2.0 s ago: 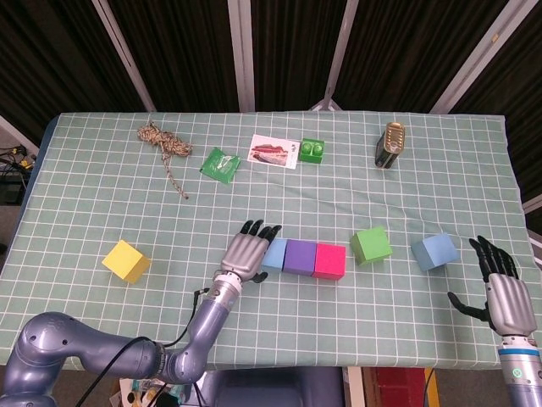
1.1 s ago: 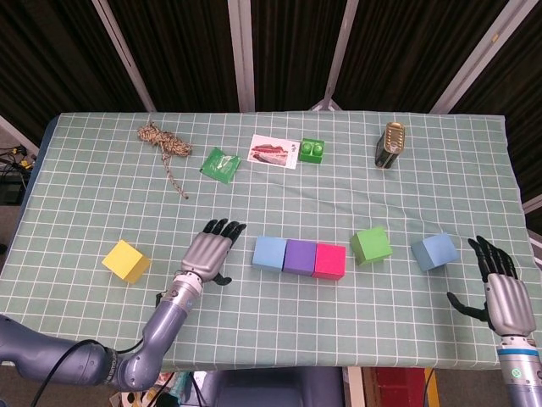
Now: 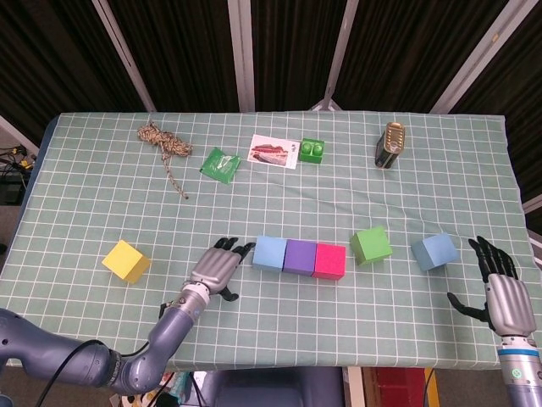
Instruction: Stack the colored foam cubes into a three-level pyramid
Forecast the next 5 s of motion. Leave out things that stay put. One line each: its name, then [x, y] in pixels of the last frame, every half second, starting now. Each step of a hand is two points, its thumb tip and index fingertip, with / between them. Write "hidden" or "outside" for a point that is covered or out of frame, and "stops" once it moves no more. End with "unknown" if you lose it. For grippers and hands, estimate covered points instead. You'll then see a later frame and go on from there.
left robot hand: [238, 296]/[255, 244] [240, 299]/[258, 247] [232, 295]/[249, 240] [191, 280]/[199, 219] [136, 274]/[128, 210] [112, 275]/[94, 211] [108, 273]/[89, 206] [109, 274]/[91, 207] [111, 275]/[93, 208] stops
right robot hand: [448, 293]/[469, 239] [448, 293]/[469, 239] [448, 293]/[470, 239] [450, 292]/[470, 238] [448, 285]/[469, 230] [440, 271]/[453, 211] [435, 265]/[431, 206] [438, 267]/[429, 211] [443, 271]/[430, 216] [440, 271]/[427, 217] [436, 268]/[425, 218]

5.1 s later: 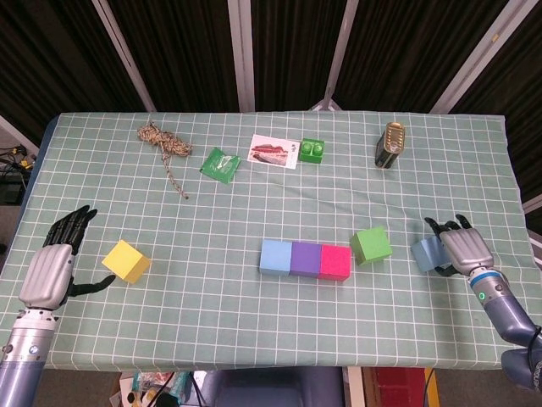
light blue foam cube: [434, 253] [428, 253] [433, 248] [438, 258] [439, 272] [439, 278] [437, 284] [435, 287] stops
right robot hand: [435, 268]/[425, 219] [429, 267]/[423, 217] [433, 263]/[433, 212] [437, 273]/[441, 221] [438, 287]/[448, 236] [436, 291]/[450, 243] [436, 296]/[449, 250] [434, 302]/[441, 255] [433, 305]/[432, 256] [437, 305]/[432, 257] [433, 302]/[430, 253]

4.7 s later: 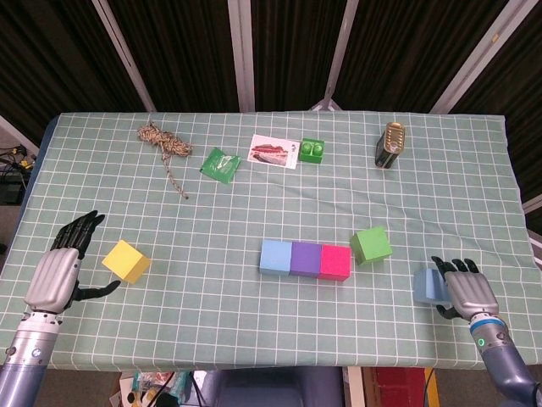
light blue foam cube: [435, 287] [430, 285] [420, 262] [386, 247] [346, 247] [327, 253] [322, 254] [323, 252] [322, 254] [316, 255] [316, 253]
left robot hand: [119, 282]/[105, 215] [119, 281]/[103, 214] [118, 279]/[101, 212] [117, 278]/[99, 211] [115, 277]/[97, 210] [114, 277]/[95, 209] stops
right robot hand: [437, 306]/[432, 258] [431, 300]/[430, 251] [421, 279]/[420, 226] [389, 265]/[383, 209] [350, 263]/[339, 209] [331, 269]/[319, 216] [324, 269]/[312, 217] [323, 266]/[314, 215] [321, 267]/[316, 216] [316, 269]/[313, 217] [316, 267]/[312, 216]

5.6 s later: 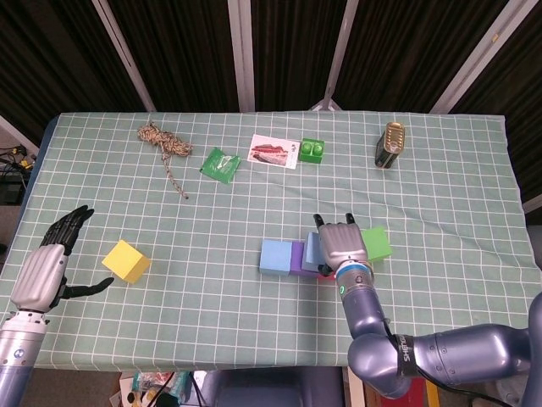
left robot hand: [113, 278]/[93, 209] [113, 279]/[94, 210] [113, 279]/[95, 210] [113, 279]/[94, 210] [113, 279]/[93, 209] [113, 280]/[94, 211] [113, 281]/[96, 213] [118, 277]/[116, 212] [124, 271]/[141, 210] [119, 276]/[147, 221] [113, 279]/[145, 229]
right robot hand: [319, 266]/[316, 215] [323, 267]/[319, 216] [323, 268]/[319, 217] [323, 270]/[318, 219] [323, 276]/[316, 223] [336, 279]/[328, 219] [369, 272]/[368, 209] [392, 273]/[399, 211] [409, 276]/[423, 215] stops

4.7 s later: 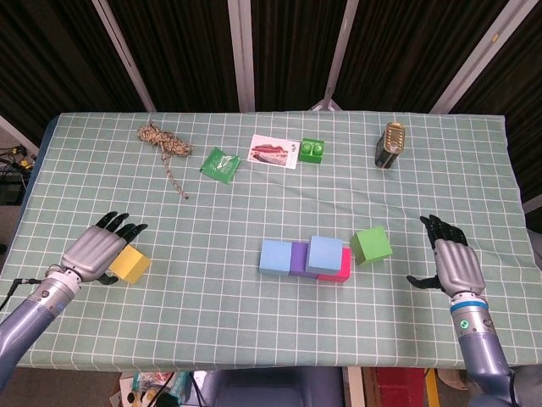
yellow foam cube: [126, 261] [126, 261] [126, 261] [130, 260] [137, 255] [162, 247] [190, 244] [196, 245] stops
left robot hand: [117, 278]/[147, 226] [111, 280]/[144, 230] [120, 282]/[152, 235] [127, 278]/[155, 234] [135, 271]/[157, 226] [162, 262]/[178, 215] [192, 259]/[204, 211] [205, 263]/[216, 211] [191, 262]/[204, 208] [195, 260]/[211, 209] [198, 258]/[213, 213]

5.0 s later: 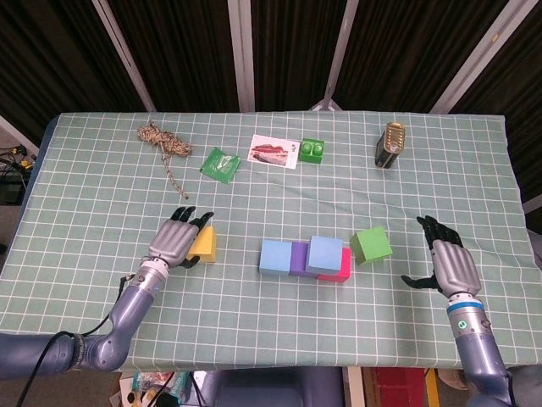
yellow foam cube: [198, 244] [218, 237] [246, 238] [265, 240] [275, 245] [284, 249] [287, 250] [289, 250] stops
left robot hand: [198, 258]/[213, 213] [216, 251]/[234, 204] [245, 252]/[265, 205] [264, 255]/[285, 208] [274, 259]/[296, 212] [282, 264]/[304, 217] [286, 265]/[307, 218] [288, 265]/[309, 218] stops

